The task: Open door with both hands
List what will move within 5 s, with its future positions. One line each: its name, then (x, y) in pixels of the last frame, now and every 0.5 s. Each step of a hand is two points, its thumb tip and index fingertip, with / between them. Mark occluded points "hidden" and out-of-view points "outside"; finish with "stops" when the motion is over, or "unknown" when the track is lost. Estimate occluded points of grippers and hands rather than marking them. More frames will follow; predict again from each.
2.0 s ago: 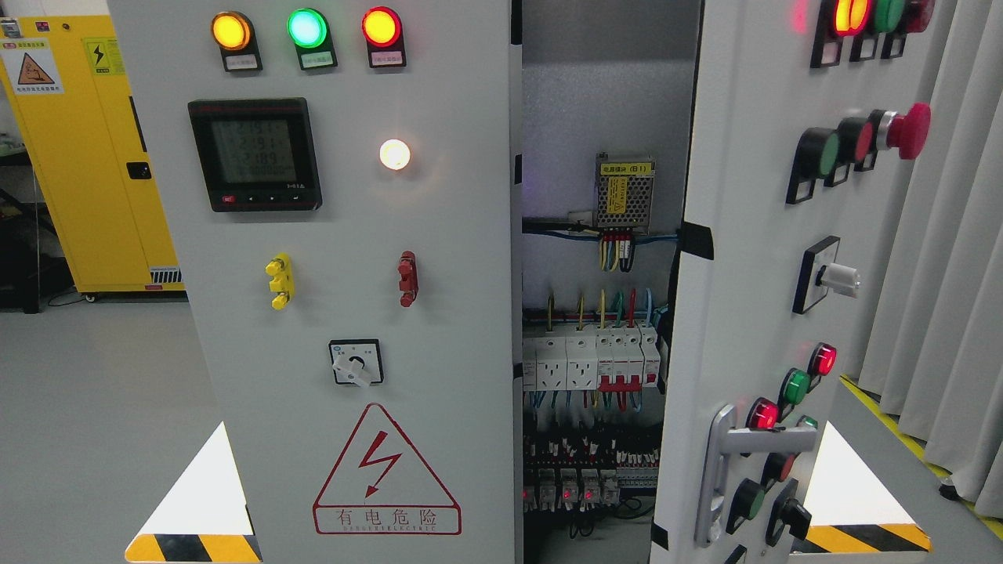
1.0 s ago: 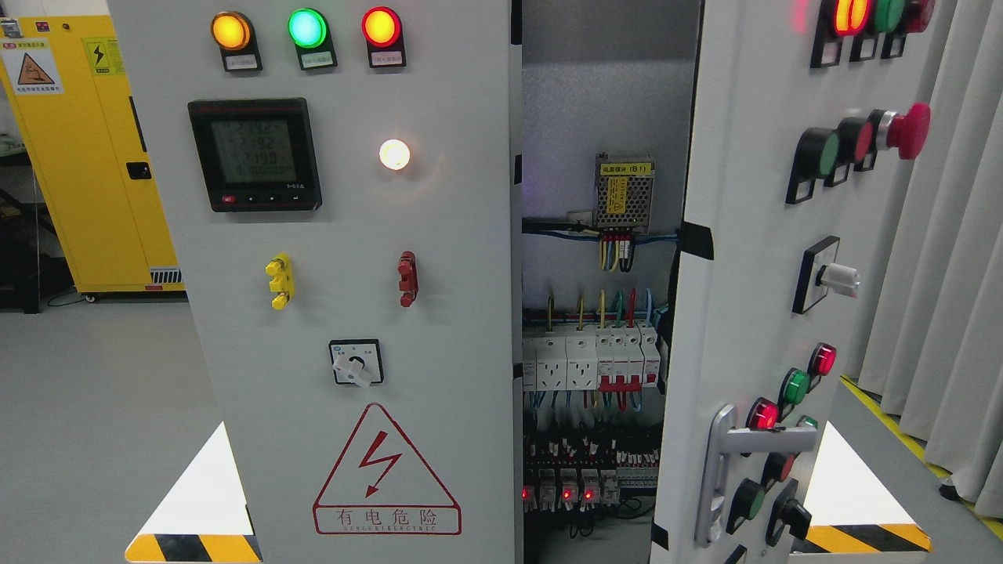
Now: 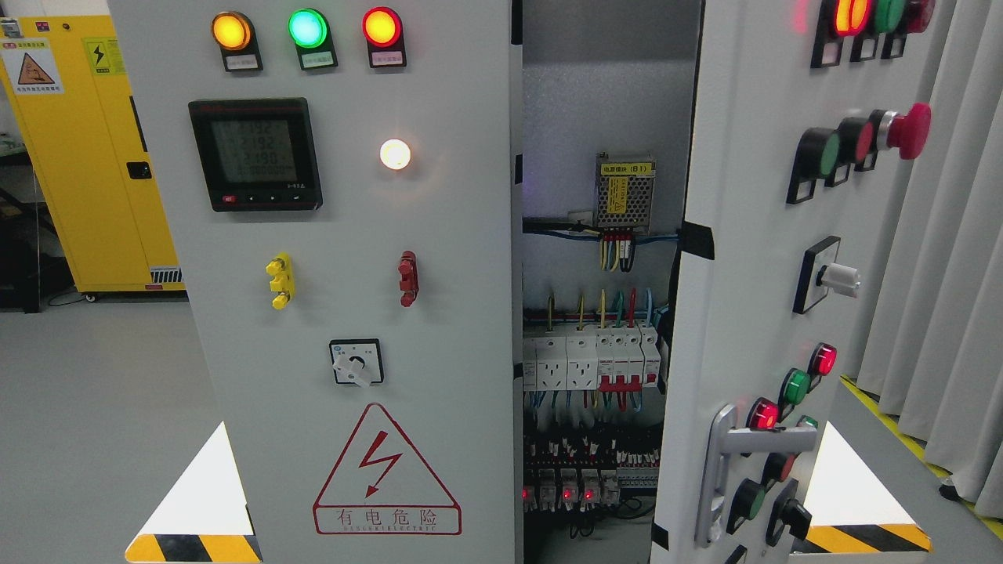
grey cabinet door with push buttons and handle: (779, 274) (779, 274) (779, 274) (779, 274) (779, 274) (779, 274) (779, 274) (779, 274) (783, 274) (808, 278) (848, 289)
left robot hand: outside outside outside (370, 531)/(465, 522) (406, 438)/(512, 423) (441, 345)/(558, 324) (483, 264)/(607, 241) (551, 241)/(666, 230) (627, 249)/(725, 238) (689, 256)/(779, 246) (759, 257)/(855, 249)

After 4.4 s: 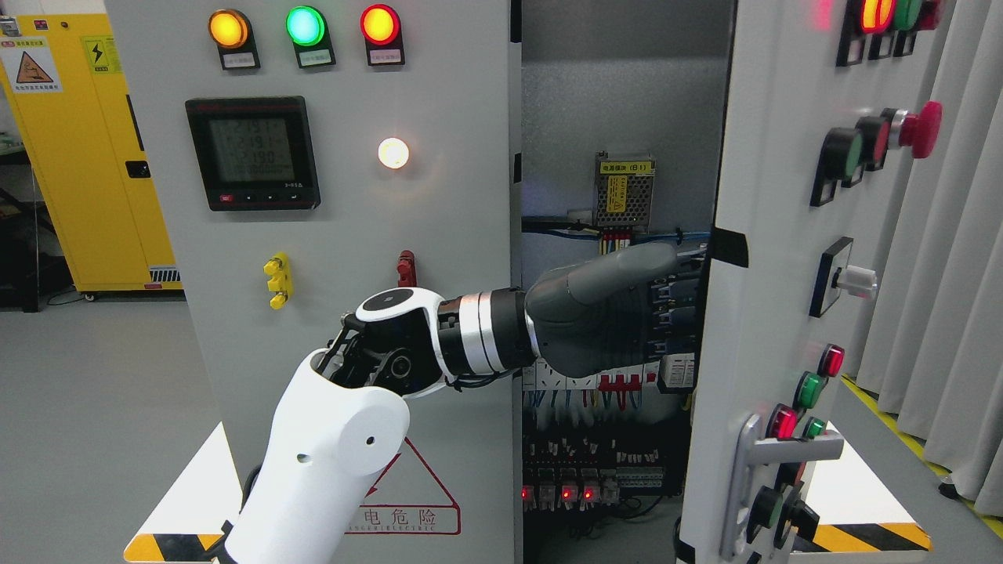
grey cabinet door with push buttons and handle: (801, 276) (841, 287) (880, 298) (914, 308) (923, 311) stops
left robot hand: (675, 255)/(765, 246) (745, 257)/(841, 249) (815, 259)/(917, 252) (884, 262)/(987, 254) (970, 272)/(1000, 256) (994, 279)/(1001, 261) (1001, 285)/(1001, 266) (1001, 289)/(1001, 272) (926, 314)/(962, 298) (738, 439)/(820, 401) outside

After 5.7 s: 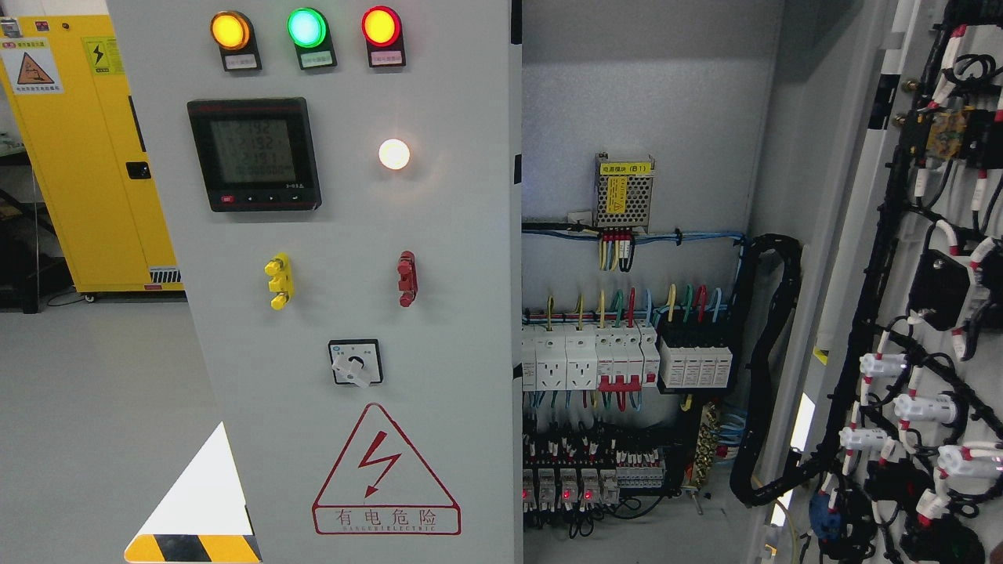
right robot hand: outside outside outside outside outside outside outside outside (624, 553)/(648, 483) (587, 485)/(614, 400) (557, 404)/(588, 334)

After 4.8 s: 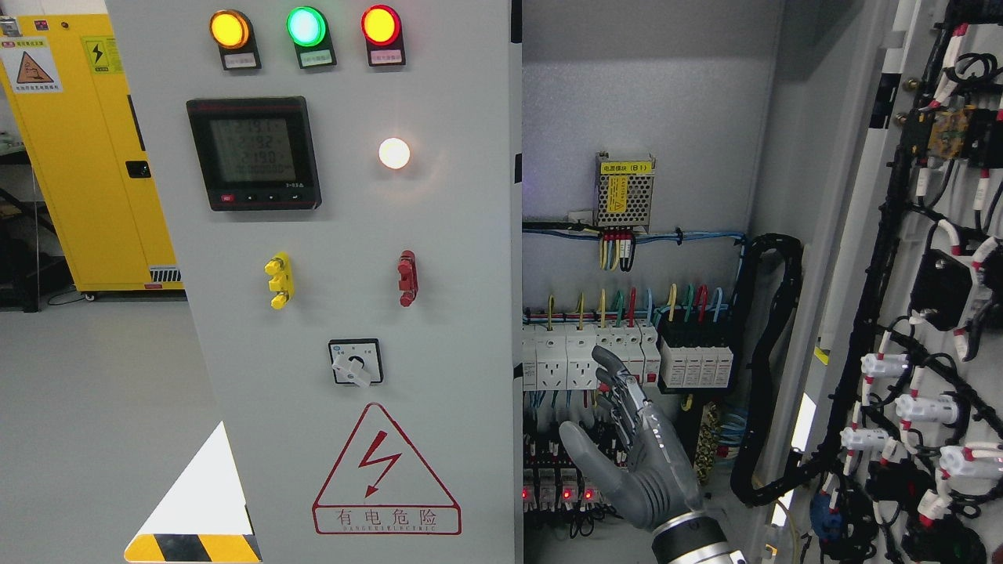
right robot hand: (566, 426)/(596, 351) (544, 370)/(577, 307) (530, 337)/(563, 279) (520, 323)/(545, 268) (520, 318)/(530, 265) (520, 312)/(515, 263) (521, 312)/(504, 264) (525, 312)/(495, 267) (530, 314)/(489, 270) stops

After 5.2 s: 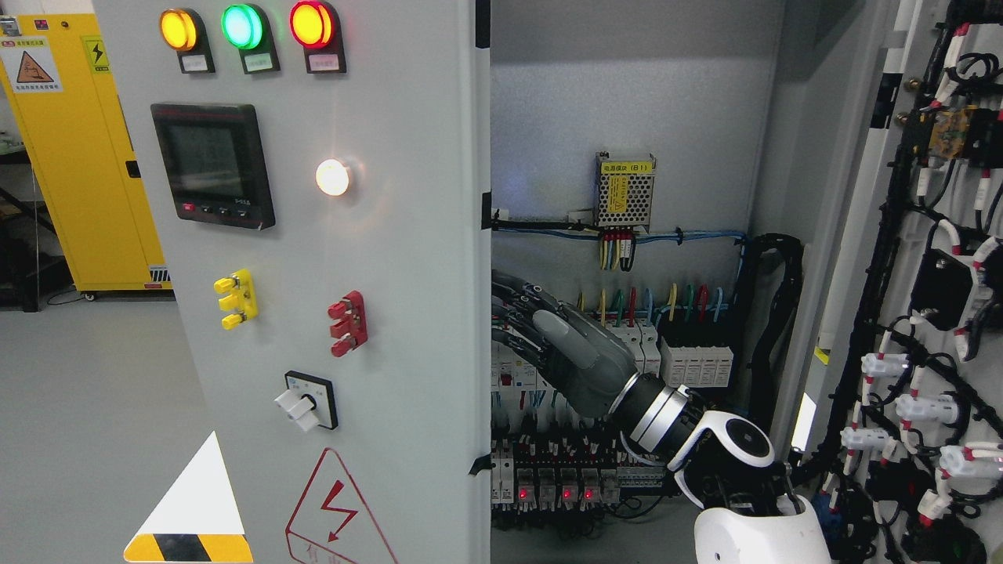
grey cabinet door with meter and warning triangle: (313, 279) (163, 285) (102, 304) stops
right robot hand: (534, 315)/(484, 271) (542, 316)/(489, 273) (519, 348)/(455, 315) (470, 413)/(414, 363) (400, 520)/(344, 455) outside outside outside outside outside outside

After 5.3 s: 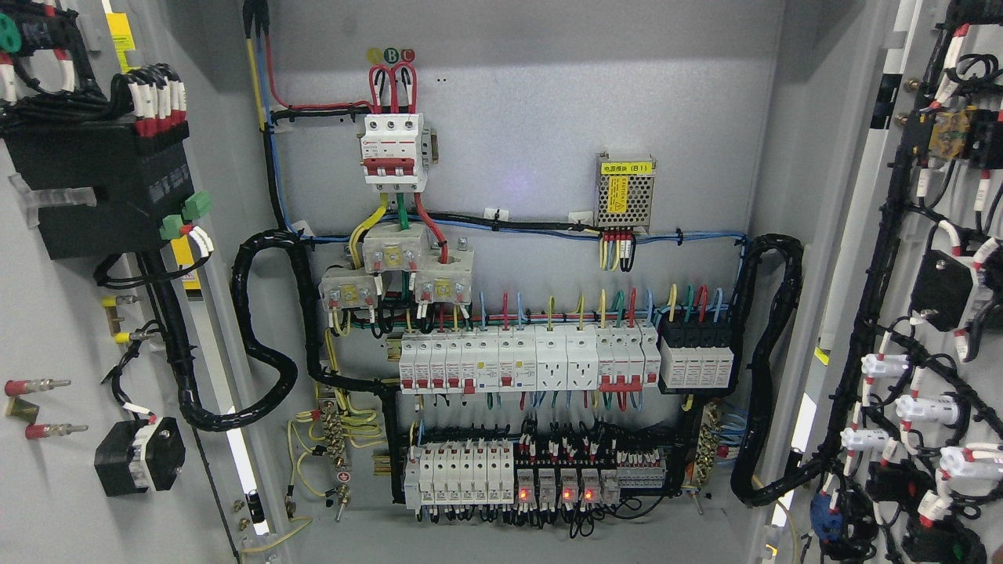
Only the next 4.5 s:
right robot hand: outside outside (400, 562)/(362, 559) outside outside outside outside (799, 562)/(812, 536) (838, 548)/(846, 528) (868, 560)/(880, 527)

